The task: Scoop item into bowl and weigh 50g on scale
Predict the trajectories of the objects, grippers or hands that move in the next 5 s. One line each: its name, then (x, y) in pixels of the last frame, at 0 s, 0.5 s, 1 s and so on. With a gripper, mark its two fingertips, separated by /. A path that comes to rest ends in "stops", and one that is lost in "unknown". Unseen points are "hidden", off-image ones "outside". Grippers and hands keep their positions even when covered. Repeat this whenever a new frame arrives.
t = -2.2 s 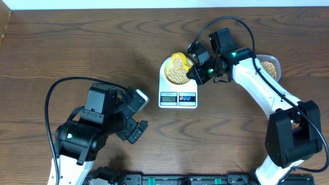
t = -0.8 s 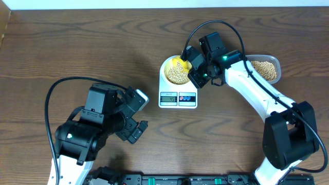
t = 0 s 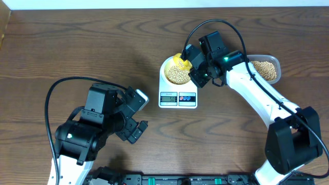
yellow plastic scoop: (188, 64) (188, 64) (190, 66) (203, 65) (233, 63) (263, 61) (256, 54) (229, 51) (211, 58) (193, 65) (185, 68)
robot's right gripper: (191, 74)/(191, 74) (191, 74)/(191, 74) (190, 74)/(190, 74) (199, 76)/(199, 76) (243, 70)/(243, 70) (275, 73)/(275, 73) (275, 71)/(275, 71) (214, 64)/(214, 64) (194, 73)/(194, 73) (196, 73)/(196, 73) (194, 75)/(194, 75)

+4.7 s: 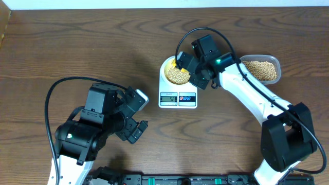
yellow plastic scoop: (186, 68) (184, 68) (184, 68) (185, 70) (187, 73) (188, 74) (189, 73) (190, 69) (191, 65) (190, 63) (187, 67)
robot's right gripper: (193, 75)/(193, 75) (194, 73)/(194, 73) (193, 74)/(193, 74) (193, 76)/(193, 76) (190, 83)/(190, 83) (191, 85)/(191, 85) (195, 76)/(195, 76) (197, 70)/(197, 70) (200, 68)/(200, 68) (198, 73)/(198, 73) (192, 77)/(192, 77)

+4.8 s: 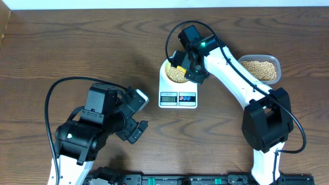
yellow plastic scoop: (186, 66) (189, 68) (192, 69) (221, 65) (267, 56) (275, 52) (229, 46) (191, 56) (184, 67) (189, 64) (188, 64)
robot's right gripper: (195, 74)/(195, 74) (190, 78)/(190, 78) (196, 79)/(196, 79) (222, 76)/(222, 76) (272, 70)/(272, 70) (279, 68)/(279, 68) (229, 56)/(229, 56) (193, 66)/(193, 66) (190, 74)/(190, 74) (198, 71)/(198, 71) (196, 70)/(196, 70)

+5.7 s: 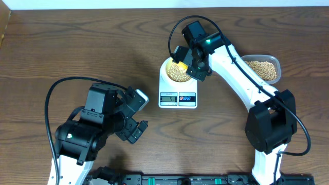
yellow plastic scoop: (187, 65) (186, 67) (185, 68) (186, 73) (187, 73) (187, 69) (188, 64) (187, 65) (190, 63) stops
robot's right gripper: (196, 70)/(196, 70) (196, 72)/(196, 72) (194, 75)/(194, 75) (191, 80)/(191, 80) (195, 78)/(195, 78) (200, 72)/(200, 72) (198, 69)/(198, 69) (191, 74)/(191, 74) (195, 70)/(195, 70) (198, 68)/(198, 68) (196, 72)/(196, 72)

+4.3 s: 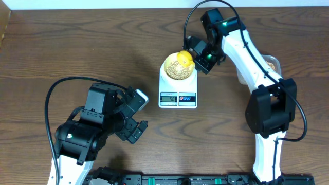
yellow plastic scoop: (192, 61) (191, 63) (208, 64) (236, 63) (264, 62) (266, 62) (263, 63) (263, 57) (260, 89) (248, 109) (241, 123)
robot's right gripper: (198, 68)/(198, 68) (198, 71)/(198, 71) (194, 73)/(194, 73) (208, 68)/(208, 68) (264, 72)/(264, 72) (275, 72)/(275, 72) (262, 76)/(262, 76) (259, 73)/(259, 73) (255, 103)/(255, 103) (236, 124)/(236, 124) (232, 128)/(233, 129)

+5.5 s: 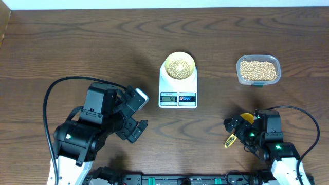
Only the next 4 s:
robot's right gripper: (225, 121)/(241, 135) (226, 121)/(242, 136) (224, 122)/(241, 135) (228, 124)/(246, 136) (229, 127)/(248, 138) (229, 115)/(251, 118) (238, 115)/(265, 112) (243, 111)/(271, 108) (242, 106)/(270, 103)

